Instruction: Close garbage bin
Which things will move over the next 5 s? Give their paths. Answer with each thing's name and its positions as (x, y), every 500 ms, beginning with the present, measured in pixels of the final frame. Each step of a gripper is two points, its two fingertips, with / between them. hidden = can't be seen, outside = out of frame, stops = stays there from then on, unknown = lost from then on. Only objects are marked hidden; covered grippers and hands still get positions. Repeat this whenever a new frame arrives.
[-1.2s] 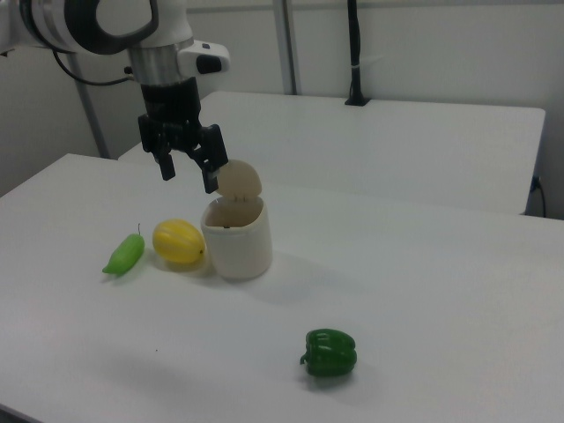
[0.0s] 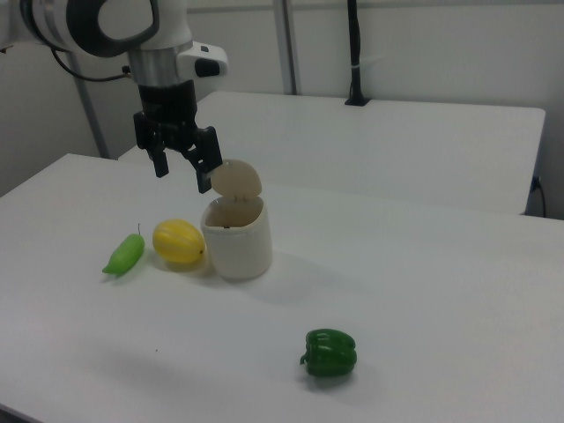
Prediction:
gripper: (206, 191)/(168, 177) (189, 191)/(183, 188) (225, 171)/(225, 171) (256, 165)/(256, 165) (280, 166)/(280, 166) (280, 171)/(280, 170) (280, 159)/(279, 158) (254, 152)/(254, 152) (227, 171)/(227, 171) (217, 182)/(216, 182) (229, 188)/(228, 188)

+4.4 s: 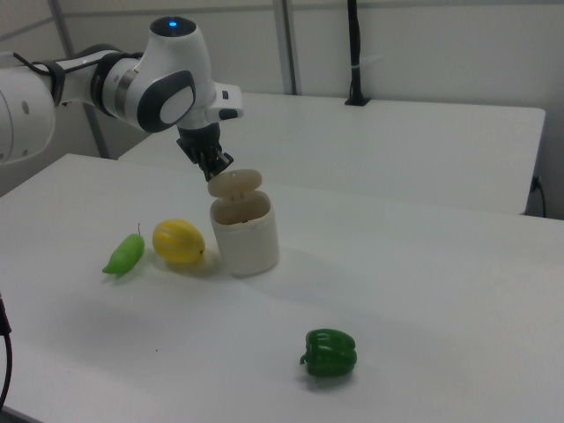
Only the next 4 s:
small white lidded garbage bin: (243, 225) (244, 230) (244, 234) stops
gripper: (215, 182)/(215, 181) (227, 185)/(227, 185) (232, 200)/(232, 200) (243, 213)/(243, 212) (248, 222)/(248, 222) (249, 222)/(249, 222) (259, 216)/(259, 216) (238, 194)/(233, 192) (215, 184)/(182, 172)

